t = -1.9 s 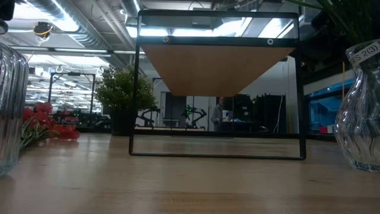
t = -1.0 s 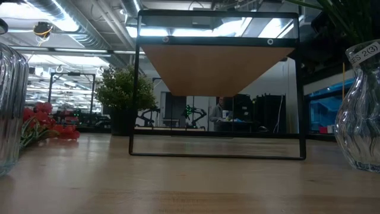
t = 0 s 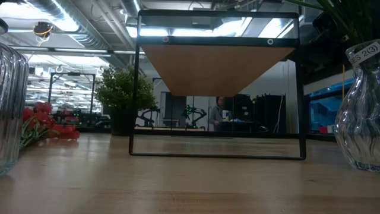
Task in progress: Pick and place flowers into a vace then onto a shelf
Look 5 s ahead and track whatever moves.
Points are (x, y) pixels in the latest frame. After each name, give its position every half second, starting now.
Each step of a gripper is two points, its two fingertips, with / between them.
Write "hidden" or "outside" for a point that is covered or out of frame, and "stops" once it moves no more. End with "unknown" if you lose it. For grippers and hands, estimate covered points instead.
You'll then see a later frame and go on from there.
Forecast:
robot's left gripper: outside outside outside outside (42, 13)/(42, 13) (38, 17)/(42, 17) (49, 22)/(64, 21) (13, 46)/(41, 50) (23, 80)/(50, 80) outside/(27, 121) (1, 124)/(33, 125)

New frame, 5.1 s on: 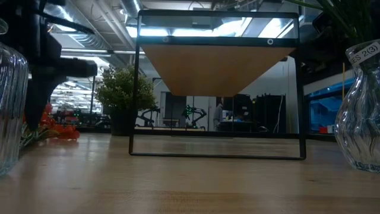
red artificial flower bunch: (45, 126) (45, 126) (49, 126) (66, 125) (72, 125) (72, 125) (72, 125) (73, 125) (77, 111) (88, 72) (100, 26)
robot's left gripper: (1, 130)/(33, 131) (14, 148)/(43, 147) (21, 146)/(46, 146) (33, 147)/(41, 147) (30, 146)/(41, 147) (36, 139)/(54, 139) (39, 143)/(57, 143) (44, 140)/(51, 140) (38, 129)/(40, 129) (68, 72)/(69, 71) (90, 34)/(90, 34)

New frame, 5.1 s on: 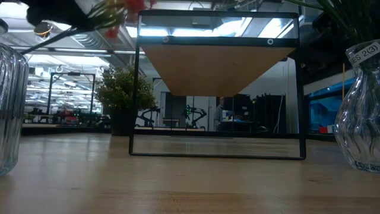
red artificial flower bunch: (102, 17) (64, 15) (49, 14) (36, 13) hidden hidden hidden hidden hidden hidden hidden
robot's left gripper: (92, 28)/(92, 28) outside outside outside outside outside outside outside outside outside outside

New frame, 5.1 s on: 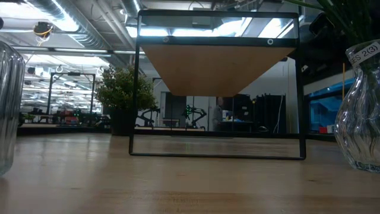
robot's right gripper: (287, 49)/(287, 49) (287, 49)/(287, 49) (287, 49)/(287, 49) (287, 49)/(287, 49) (287, 49)/(287, 49) (287, 49)/(287, 49) (287, 49)/(287, 49) (287, 46)/(287, 46) (286, 44)/(286, 44) (293, 40)/(293, 40) (293, 38)/(293, 38)

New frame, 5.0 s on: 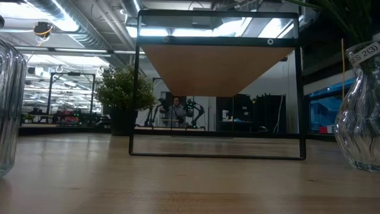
robot's left gripper: outside outside outside outside outside outside outside outside (125, 6)/(125, 6) (124, 11)/(124, 11) (124, 11)/(124, 11)
robot's right gripper: (293, 38)/(293, 38) (293, 38)/(293, 38) (301, 43)/(301, 43) (332, 6)/(332, 6) outside outside outside outside outside outside outside

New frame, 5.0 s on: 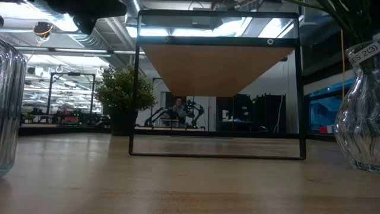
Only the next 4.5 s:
curved labelled glass vase with flowers: (362, 109) (362, 109) (363, 108) (364, 107) (363, 93) (360, 59) (357, 26) (303, 10) (275, 15) (246, 21)
robot's left gripper: (124, 11)/(124, 11) (124, 12)/(124, 11) (123, 13)/(123, 13) (123, 13)/(123, 13) (123, 13)/(123, 13) (123, 14)/(123, 13) (123, 14)/(123, 14) (141, 30)/(141, 30) (151, 39)/(151, 39) (156, 36)/(156, 36)
robot's right gripper: outside outside/(366, 90) outside/(353, 76) (379, 65)/(358, 74) (368, 58)/(354, 66) outside outside outside outside (248, 0)/(245, 5)

